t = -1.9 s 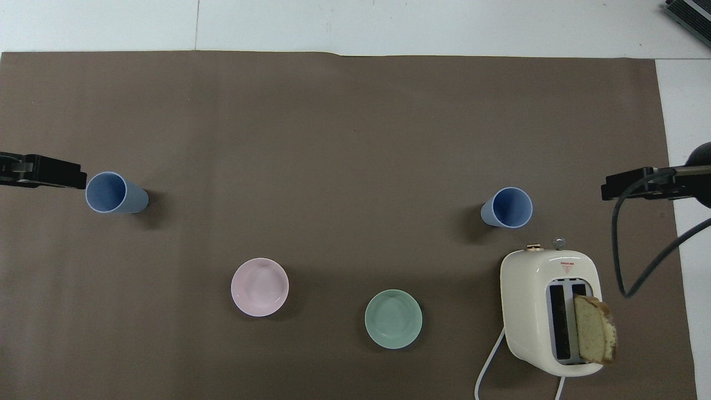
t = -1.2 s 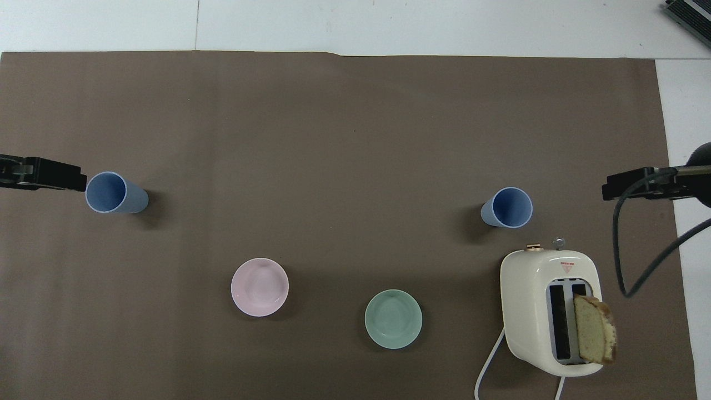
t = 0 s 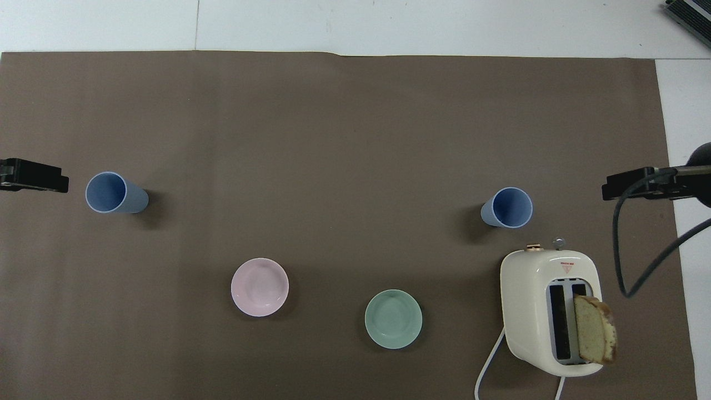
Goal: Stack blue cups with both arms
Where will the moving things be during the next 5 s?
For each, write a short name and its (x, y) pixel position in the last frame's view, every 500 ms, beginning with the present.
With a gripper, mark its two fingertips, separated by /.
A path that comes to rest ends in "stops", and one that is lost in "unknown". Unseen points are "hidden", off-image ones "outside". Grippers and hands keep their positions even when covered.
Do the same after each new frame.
blue cup: (116, 193) (116, 193) (116, 193) (116, 193) (116, 191) (121, 175) (186, 162) (272, 173) (317, 189) stops
robot's left gripper: (54, 184)/outside (53, 176)/outside (66, 180)/(17, 187) (97, 194)/(53, 201) (92, 196)/(75, 198) (89, 179)/(87, 179) (149, 158)/(146, 159) (264, 180)/(262, 181) (294, 193)/(292, 193) (296, 195)/(294, 196) (304, 196)/(288, 199)

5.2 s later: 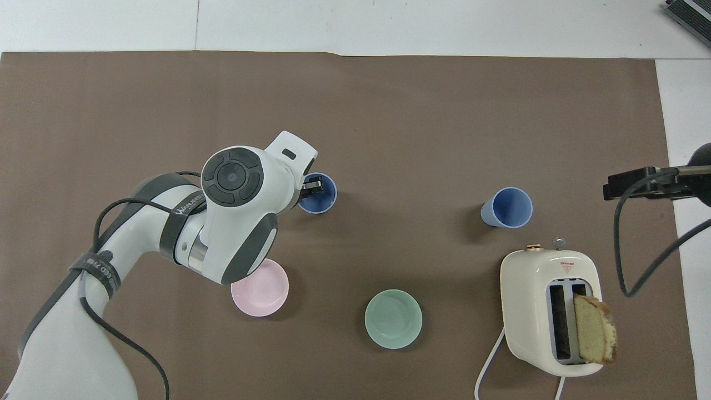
blue cup: (508, 208) (508, 208) (508, 208) (508, 208) (508, 208) (508, 207) (507, 204) (503, 190) (470, 171) (400, 160) (346, 160)
robot's left gripper: (305, 191)/(277, 197) (226, 165)/(177, 174) (144, 169)/(92, 172) (83, 177)/(22, 174) (56, 186)/outside (50, 192)/outside (44, 192)/outside (41, 192)/outside stops
robot's right gripper: (670, 192)/(608, 192) (663, 195)/(602, 195) (602, 191)/(553, 191) (566, 189)/(522, 190) (555, 200)/(513, 201) (543, 203)/(513, 204) (525, 202)/(521, 202) (527, 192)/(524, 192) (498, 172)/(495, 172) (420, 162)/(417, 161) (364, 168)/(361, 167)

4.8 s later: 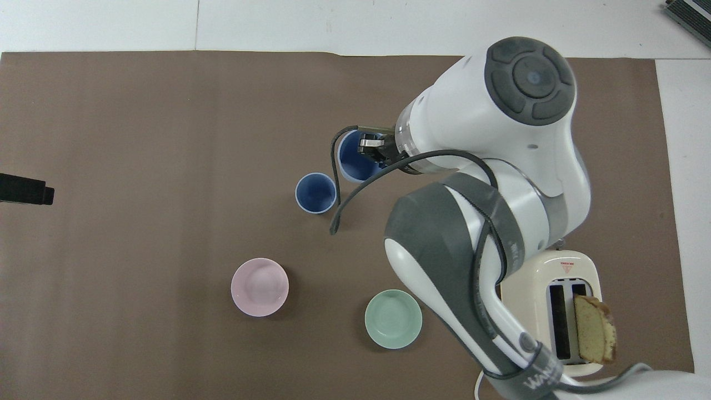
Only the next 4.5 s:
blue cup: (361, 157) (318, 166) (314, 175) (312, 186) (316, 189) stops
robot's right gripper: (385, 163)/(382, 162) (341, 172)/(338, 171) (338, 179)/(335, 179) (336, 189)/(333, 189) (338, 192)/(336, 192) (343, 192)/(334, 191) (365, 189)/(322, 183) (440, 162)/(393, 154) (575, 133)/(521, 135) (631, 143)/(570, 148)

